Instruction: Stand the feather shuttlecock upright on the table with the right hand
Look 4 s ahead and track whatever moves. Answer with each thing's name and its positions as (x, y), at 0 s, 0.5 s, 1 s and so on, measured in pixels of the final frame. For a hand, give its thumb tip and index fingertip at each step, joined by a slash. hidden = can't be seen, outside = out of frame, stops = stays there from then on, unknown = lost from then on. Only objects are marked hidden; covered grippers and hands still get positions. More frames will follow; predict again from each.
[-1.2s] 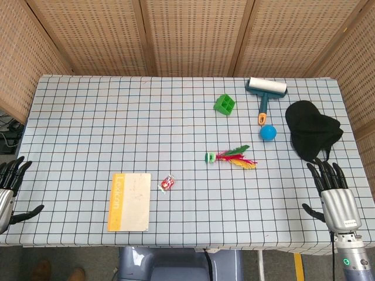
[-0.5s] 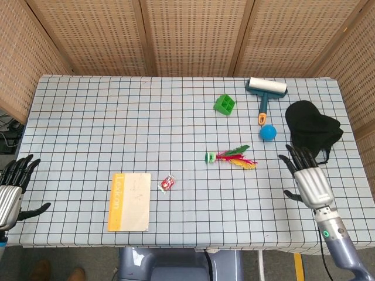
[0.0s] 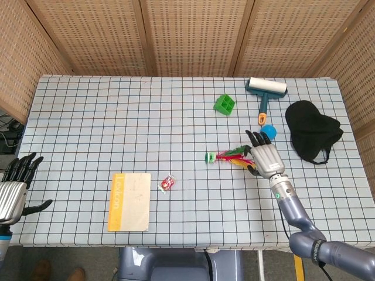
feather shuttlecock: (231, 157) (231, 157) (231, 157) (231, 157) (231, 156) (236, 153) (247, 157) (251, 159) (261, 157)
right robot hand: (248, 167)/(245, 154) (244, 167)/(242, 157) (247, 166)/(245, 159) (246, 162)/(245, 158) (247, 157)/(245, 153) (245, 151)/(244, 147) (247, 155)/(245, 148) (254, 163)/(250, 146) (281, 173)/(281, 131)

